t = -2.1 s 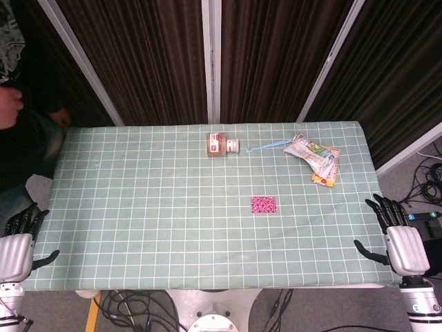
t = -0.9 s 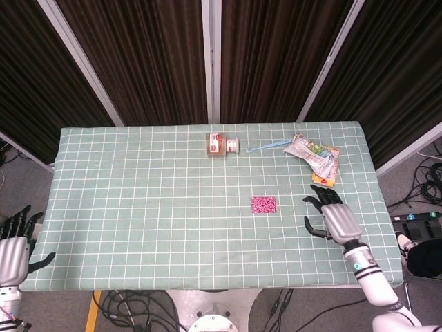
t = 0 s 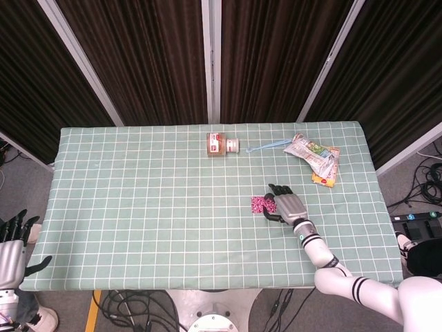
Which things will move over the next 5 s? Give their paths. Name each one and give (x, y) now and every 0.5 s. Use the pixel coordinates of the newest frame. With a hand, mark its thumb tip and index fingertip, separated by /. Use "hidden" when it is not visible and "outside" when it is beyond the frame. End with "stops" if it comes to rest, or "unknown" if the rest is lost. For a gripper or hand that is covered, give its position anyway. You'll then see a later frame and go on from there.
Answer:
pink patterned card: (263, 205) (263, 212) (264, 225) (264, 229) stops
pink patterned card: (263, 205) (263, 209) (264, 216) (264, 217) (264, 217) (264, 217) (264, 217) (269, 217) (282, 217) (284, 217) (289, 218)
right robot hand: (264, 207)/(265, 199) (264, 217)/(263, 206) (266, 233)/(265, 221) (266, 228)/(265, 216) (264, 231)/(262, 220) (263, 231)/(262, 219) (255, 226)/(254, 214) (261, 226)/(260, 215) (275, 228)/(274, 216) (274, 228)/(273, 217) (277, 228)/(277, 216)

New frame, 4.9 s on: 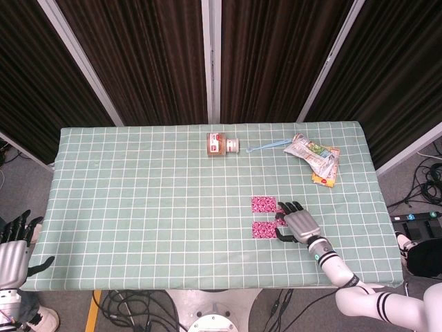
pink patterned card: (263, 205) (263, 205) (263, 205) (263, 205) (263, 205) (264, 207) (263, 222) (265, 229) stops
right robot hand: (277, 229)/(276, 218) (279, 225)/(282, 207) (271, 217)/(267, 196) (267, 215)/(264, 195) (267, 214)/(264, 196) (267, 216)/(264, 197) (268, 231)/(264, 212) (269, 239)/(265, 220) (271, 240)/(267, 221) (275, 236)/(273, 214) (292, 229)/(292, 207)

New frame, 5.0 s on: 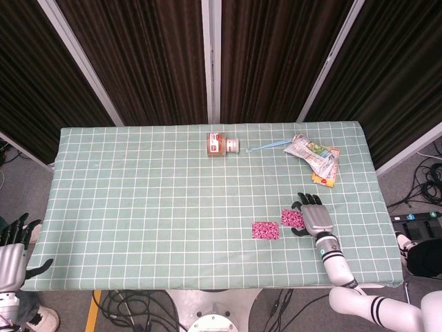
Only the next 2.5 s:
pink patterned card: (294, 219) (294, 219) (293, 217) (267, 225) (265, 230) (265, 231)
right robot hand: (292, 229)/(292, 207) (292, 228)/(294, 209) (291, 226)/(294, 208) (268, 234)/(266, 215) (266, 239)/(263, 221) (267, 241)/(263, 220)

